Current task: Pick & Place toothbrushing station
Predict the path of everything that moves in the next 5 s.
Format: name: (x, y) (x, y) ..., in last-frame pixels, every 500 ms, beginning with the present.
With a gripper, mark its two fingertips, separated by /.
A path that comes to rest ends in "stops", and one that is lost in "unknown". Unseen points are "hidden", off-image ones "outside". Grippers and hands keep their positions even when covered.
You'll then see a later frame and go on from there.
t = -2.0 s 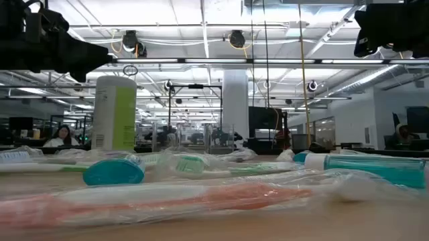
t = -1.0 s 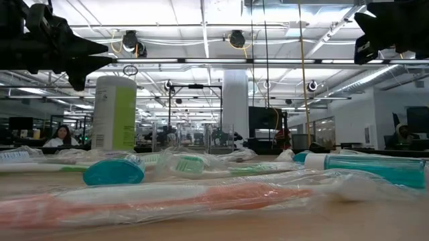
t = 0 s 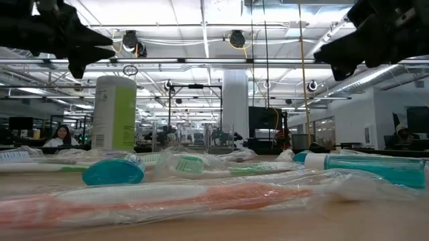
wrapped white and purple toothbrush: (75, 156) (75, 156) (75, 156) (75, 156) (74, 157) (73, 158) (72, 158) (70, 159) (67, 157) (170, 67) (174, 29)
robot's left gripper: (117, 55)/(115, 45) (134, 81)/(132, 76) (141, 112)/(136, 112) (124, 121)/(115, 117) (95, 168)/(86, 169) (128, 153)/(121, 150) (119, 160)/(112, 159) (105, 166)/(89, 171) (108, 166)/(107, 166) (187, 49)/(188, 49) (181, 14)/(182, 14)
robot's right gripper: (320, 50)/(314, 56) (311, 62)/(306, 67) (315, 72)/(308, 74) (307, 50)/(302, 49) (297, 43)/(293, 42) (289, 49)/(287, 51) (290, 54)/(288, 57) (290, 55)/(288, 58) (290, 55)/(288, 58) (290, 56)/(288, 58) (290, 59)/(288, 61)

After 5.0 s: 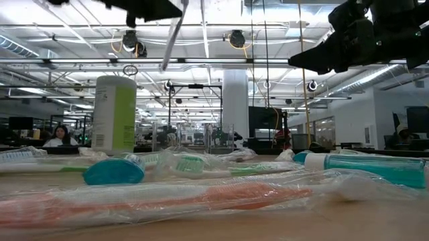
wrapped white and purple toothbrush: (174, 29) (172, 95) (172, 109) (175, 117) (176, 123) stops
robot's left gripper: (181, 14)/(182, 14) (178, 74)/(179, 74) (181, 88)/(181, 88) (175, 89)/(178, 88) (167, 64)/(172, 62) (167, 50)/(168, 46) (164, 56)/(163, 52) (164, 57)/(163, 52) (157, 76)/(155, 73) stops
robot's right gripper: (290, 59)/(288, 61) (290, 60)/(288, 61) (290, 60)/(288, 61) (291, 60)/(288, 61) (290, 60)/(288, 61) (290, 60)/(288, 61) (290, 58)/(288, 60) (289, 46)/(287, 49) (289, 49)/(287, 51) (294, 73)/(290, 74) (304, 121)/(302, 124)

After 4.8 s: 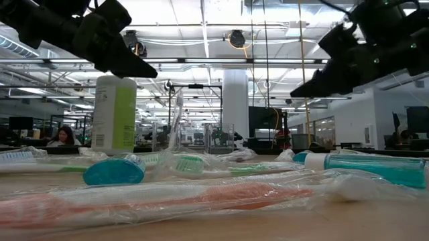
small blue mouthwash bottle: (314, 158) (314, 158) (315, 158) (312, 157) (307, 157) (274, 137) (226, 105) (207, 120) (204, 128) (206, 133) (208, 136)
robot's left gripper: (158, 74)/(156, 71) (158, 74)/(156, 72) (161, 68)/(159, 65) (162, 65)/(160, 63) stops
robot's right gripper: (294, 93)/(291, 96) (307, 132)/(299, 130) (312, 147)/(298, 141) (327, 164)/(309, 159) (327, 163)/(312, 159) (294, 137)/(286, 132) (235, 90)/(231, 83) (217, 114)/(212, 108) (217, 122)/(211, 115) (216, 122)/(209, 112) (215, 122)/(208, 110)

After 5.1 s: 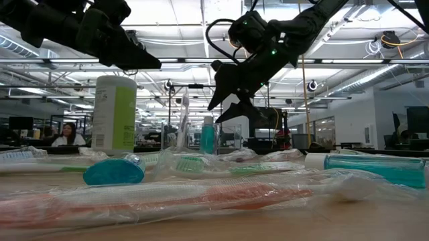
wrapped white and orange toothbrush: (283, 156) (283, 156) (283, 156) (284, 155) (289, 153) (294, 150) (292, 144) (261, 123) (231, 103) (228, 107) (231, 117)
robot's right gripper: (217, 120)/(210, 109) (242, 98)/(238, 92) (287, 132)/(293, 132) (289, 143)/(297, 145) (292, 147)/(301, 149) (289, 157)/(296, 158) (259, 122)/(259, 122) (244, 38)/(244, 38) (213, 56)/(213, 56) (214, 82)/(214, 82) (218, 92)/(219, 92)

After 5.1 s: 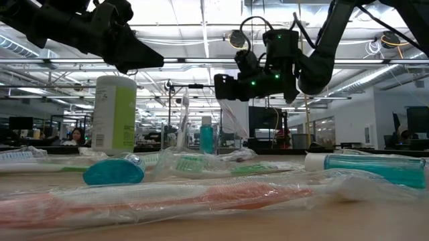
wrapped white and orange toothbrush: (231, 118) (250, 132) (269, 155) (269, 155) (271, 157) (275, 151) (266, 126) (241, 87) (226, 101) (225, 116) (224, 121)
robot's right gripper: (218, 92)/(219, 92) (216, 93)/(220, 93) (241, 108)/(246, 107) (259, 134)/(268, 136) (259, 159)/(269, 160) (260, 154)/(261, 154) (246, 92)/(247, 92) (226, 43)/(227, 44) (206, 69)/(207, 69) (209, 86)/(210, 86) (210, 91)/(213, 92)

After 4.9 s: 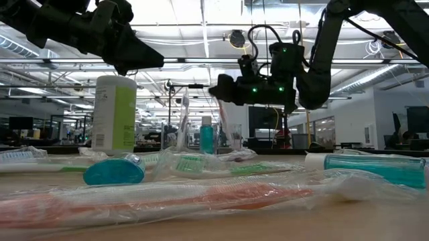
wrapped white and orange toothbrush: (226, 120) (215, 123) stops
wrapped white and blue toothbrush: (13, 157) (13, 157) (13, 157) (13, 157) (13, 157) (9, 158) (3, 156) (2, 156) (1, 156) (13, 157) (106, 84)
robot's left gripper: (164, 63)/(164, 59) (164, 63)/(164, 58) (158, 77)/(158, 73) (147, 82)/(147, 76) (66, 132)/(72, 124) (14, 159)/(19, 155) outside outside outside outside (139, 67)/(140, 67)
robot's right gripper: (211, 91)/(213, 91) (207, 95)/(214, 97) (235, 86)/(240, 85) (257, 77)/(261, 79) (253, 67)/(256, 67) (250, 56)/(253, 57) (250, 60)/(254, 61) stops

